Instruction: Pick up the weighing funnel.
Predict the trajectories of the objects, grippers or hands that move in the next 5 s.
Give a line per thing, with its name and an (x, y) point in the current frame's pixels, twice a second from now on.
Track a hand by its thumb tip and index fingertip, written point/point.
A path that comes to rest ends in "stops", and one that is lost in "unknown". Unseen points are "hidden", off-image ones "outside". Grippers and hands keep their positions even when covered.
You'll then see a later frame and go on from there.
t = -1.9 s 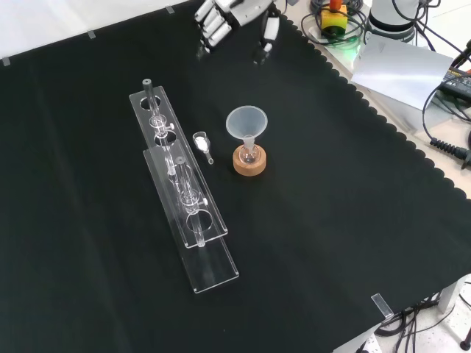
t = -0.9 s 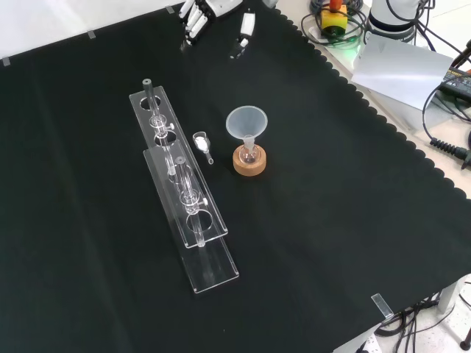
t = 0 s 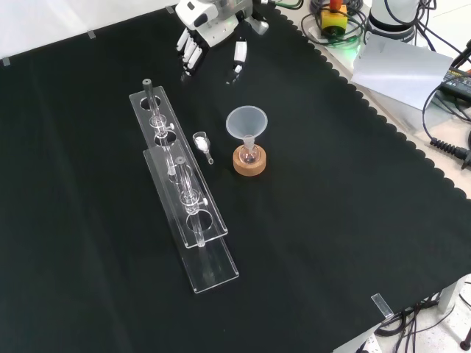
white five-fingered robot hand: (228, 83)/(183, 81) (230, 107)/(186, 107) (229, 114)/(189, 114) (228, 121)/(191, 122) (227, 129)/(194, 129) (225, 134)/(193, 135) (222, 138)/(191, 139) (220, 139)/(190, 140) (221, 141)/(190, 142) (221, 143)/(191, 143) (222, 139)/(192, 140)

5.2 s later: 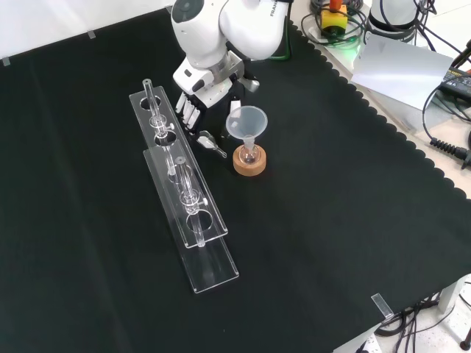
white five-fingered robot hand: (223, 137)/(193, 138) (223, 137)/(192, 138) (223, 137)/(192, 139) (222, 138)/(192, 141) (222, 139)/(194, 144) (221, 140)/(194, 146) (219, 141)/(193, 146) (218, 140)/(192, 145) (218, 140)/(192, 146) stops

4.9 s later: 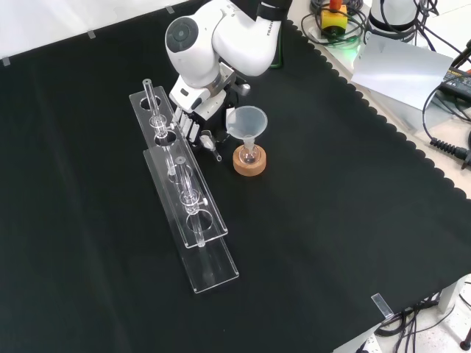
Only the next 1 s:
small glass weighing funnel with white powder: (209, 143) (208, 141) (207, 132)
white five-fingered robot hand: (218, 142)/(196, 147) (216, 140)/(196, 144) (216, 130)/(195, 133)

